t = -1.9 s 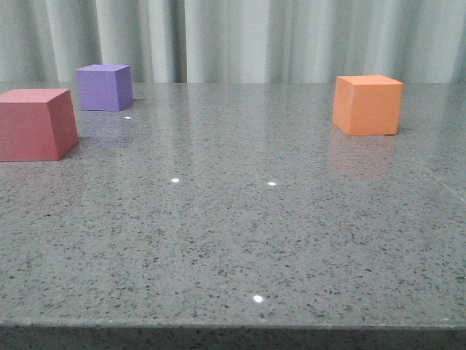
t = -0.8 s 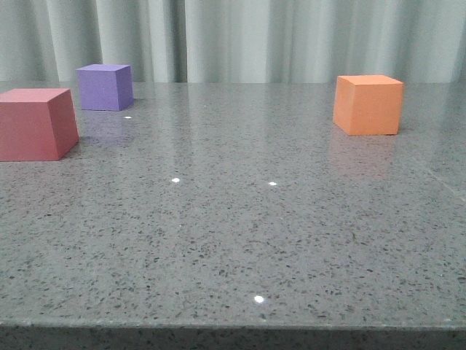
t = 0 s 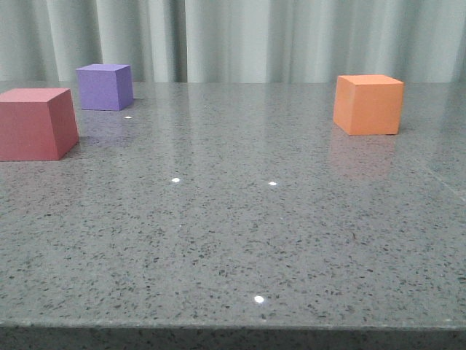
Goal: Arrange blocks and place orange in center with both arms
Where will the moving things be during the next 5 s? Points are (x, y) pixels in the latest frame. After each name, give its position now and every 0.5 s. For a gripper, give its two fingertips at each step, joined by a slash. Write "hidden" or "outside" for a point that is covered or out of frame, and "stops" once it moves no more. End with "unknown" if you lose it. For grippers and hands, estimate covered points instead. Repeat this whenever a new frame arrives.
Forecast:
orange block: (368, 104) (368, 104) (368, 104) (368, 104) (368, 104) (368, 98) (306, 72) (225, 80) (199, 95) (196, 101) (196, 101)
robot's right gripper: outside outside (394, 16)/(454, 24) (367, 54)/(420, 56) (358, 71)/(408, 74) (355, 97)/(397, 99) (294, 41)/(331, 46) (195, 67)/(232, 72) (183, 90)/(220, 94) (176, 91)/(225, 97) (199, 2)/(252, 8)

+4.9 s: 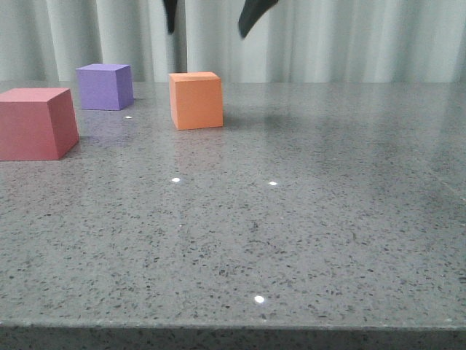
robot's right gripper: (184, 25)/(237, 31) outside outside outside outside outside stops

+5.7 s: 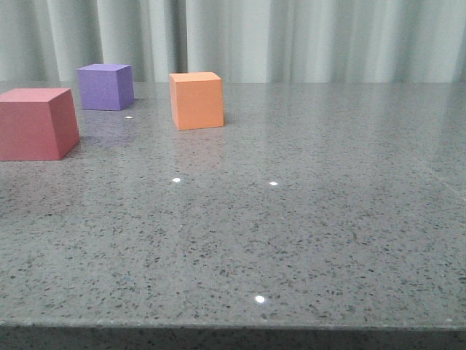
orange block: (196, 101) (196, 101) (196, 101) (196, 101) (196, 101) (196, 101) (196, 101) (196, 101) (194, 97) (175, 56) (120, 9)
robot's left gripper: outside outside outside (166, 2)/outside (175, 43)/(221, 36) (164, 55)/(210, 48) (175, 58)/(221, 52) (173, 73)/(218, 69) (178, 87)/(213, 85) (170, 32)/(203, 32) outside

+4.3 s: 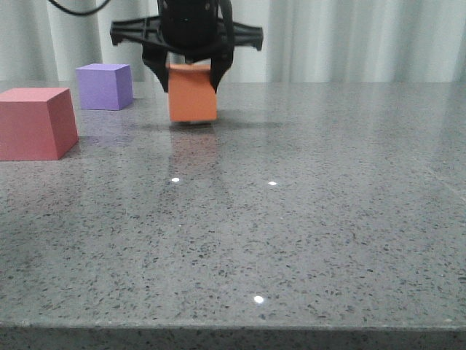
orange block: (191, 93) (151, 0) (75, 21) (65, 50) (75, 77) (74, 88) (72, 94) (73, 99) stops
robot's left gripper: (176, 81)/(207, 80) outside outside (45, 28)/(78, 29) (64, 73)/(94, 74) (55, 73)/(84, 74) (55, 77)/(84, 78) (57, 88)/(89, 89) (25, 30)/(79, 30) outside outside

